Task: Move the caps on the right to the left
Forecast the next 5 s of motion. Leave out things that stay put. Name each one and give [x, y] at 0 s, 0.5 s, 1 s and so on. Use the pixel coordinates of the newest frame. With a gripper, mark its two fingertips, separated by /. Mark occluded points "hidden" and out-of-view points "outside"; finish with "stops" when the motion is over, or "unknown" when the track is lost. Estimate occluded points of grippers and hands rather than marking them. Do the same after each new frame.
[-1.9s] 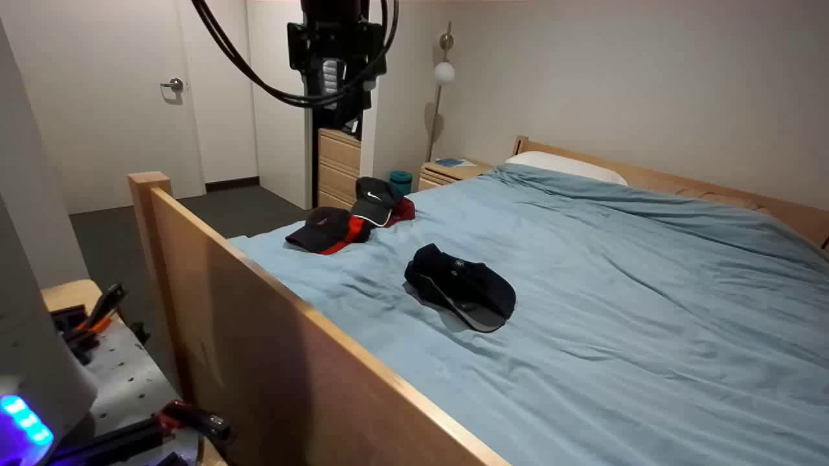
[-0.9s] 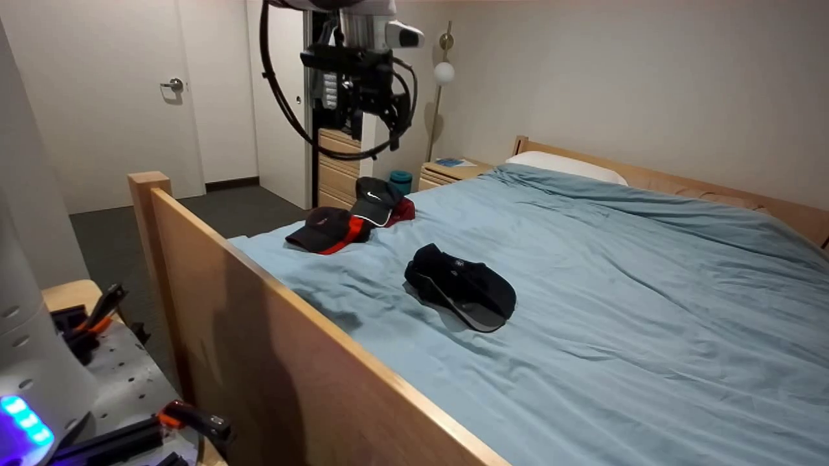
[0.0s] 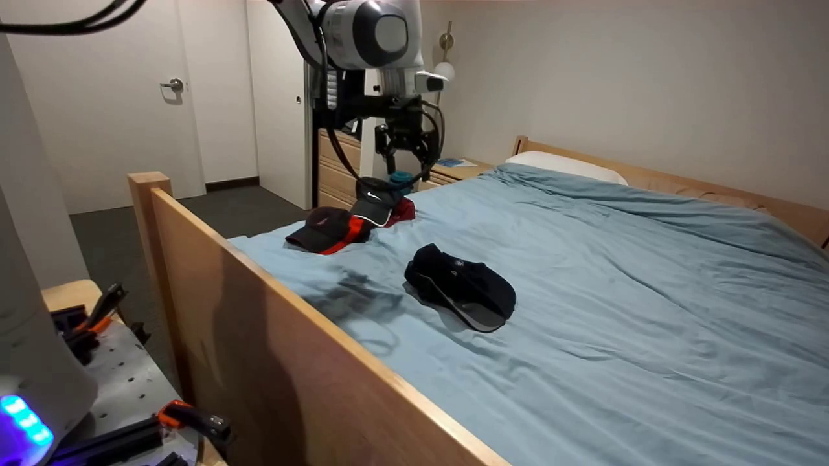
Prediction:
black cap with red logo: [462, 281] [462, 281] [462, 281] [462, 281] [453, 272] [443, 263] [433, 254] [386, 227] [340, 200] [310, 195] [293, 207]
gripper: [424, 180]/[393, 174] [425, 222]/[395, 215] [439, 244]/[410, 238] [442, 256]/[417, 251] [438, 256]/[427, 254] [434, 252]/[433, 252] [410, 207]/[408, 207] [372, 138]/[370, 137] [329, 128]/[327, 127] [292, 121]/[290, 119] [283, 142]/[282, 139]

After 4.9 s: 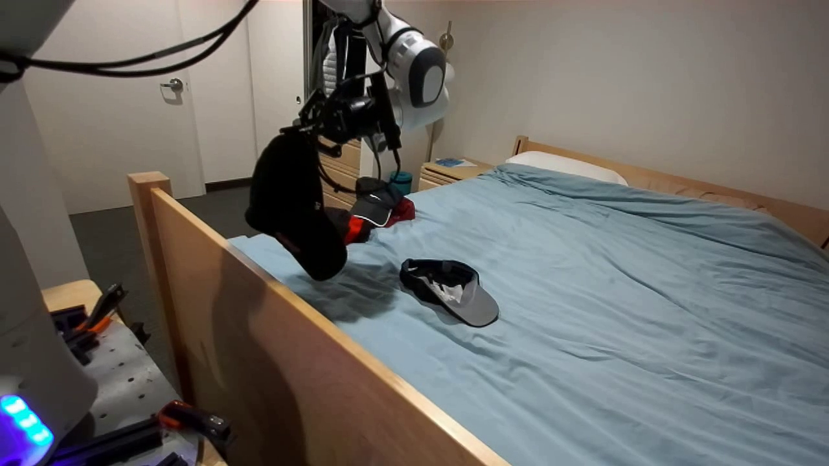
black cap with red logo: [293, 203] [294, 233] [308, 236] [331, 231] [355, 227] [376, 234] [385, 250] stops
gripper: [283, 136]/[282, 133] [291, 183]/[290, 181] [321, 213]/[319, 211] [356, 211]/[355, 210] [391, 203]/[390, 203] [410, 203]/[409, 202] [432, 202]/[418, 195] [471, 183]/[442, 174] [499, 190]/[465, 182] [453, 232]/[421, 218] [434, 258]/[406, 241]

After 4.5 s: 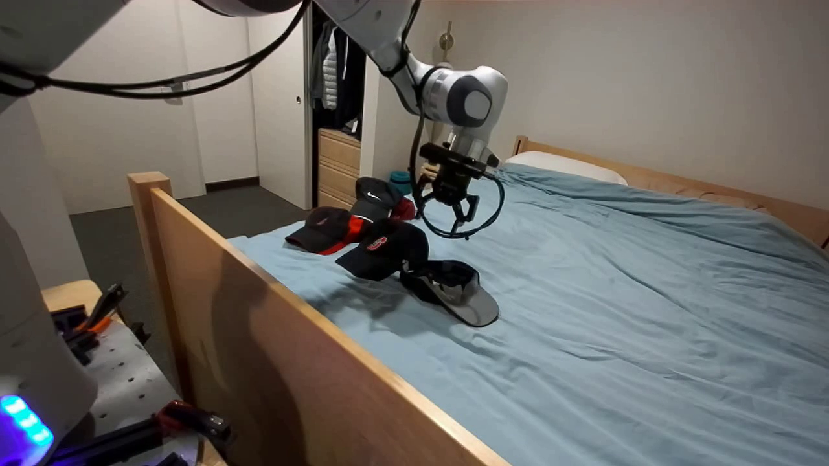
gripper: [451, 234]/[420, 220] [433, 259]/[406, 242] [430, 276]/[404, 259] [422, 280]/[400, 263] [419, 275]/[409, 268] [417, 272]/[416, 272] [414, 232]/[412, 232] [428, 219]/[419, 213] [427, 258]/[404, 246] [418, 277]/[392, 263] [421, 292]/[400, 281]

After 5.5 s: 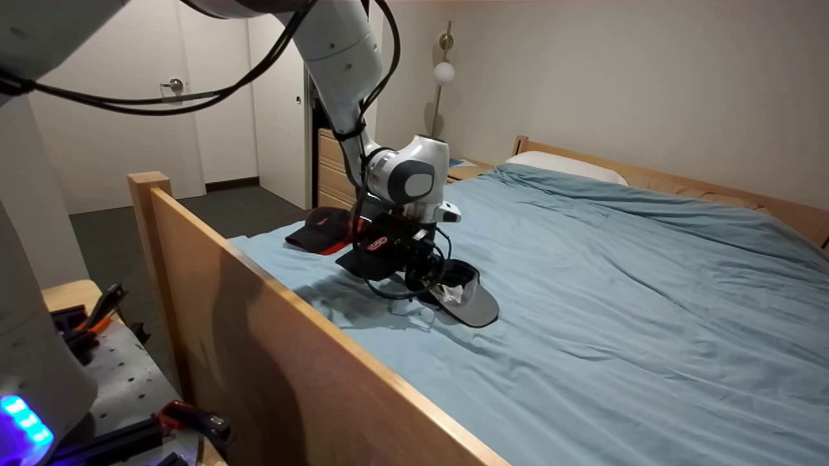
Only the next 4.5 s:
black cap with gray underbrim: [452, 290] [445, 281] [404, 232] [347, 185] [330, 208] [349, 236] [378, 243] [389, 244] stops
gripper: [417, 285]/[409, 281] [412, 266]/[411, 265] [397, 198]/[396, 197] [339, 146]/[337, 145] [308, 160]/[307, 159] [363, 212]/[362, 211] [410, 220]/[409, 219] [436, 241]/[427, 234] [460, 226]/[438, 214] [467, 174]/[435, 161]

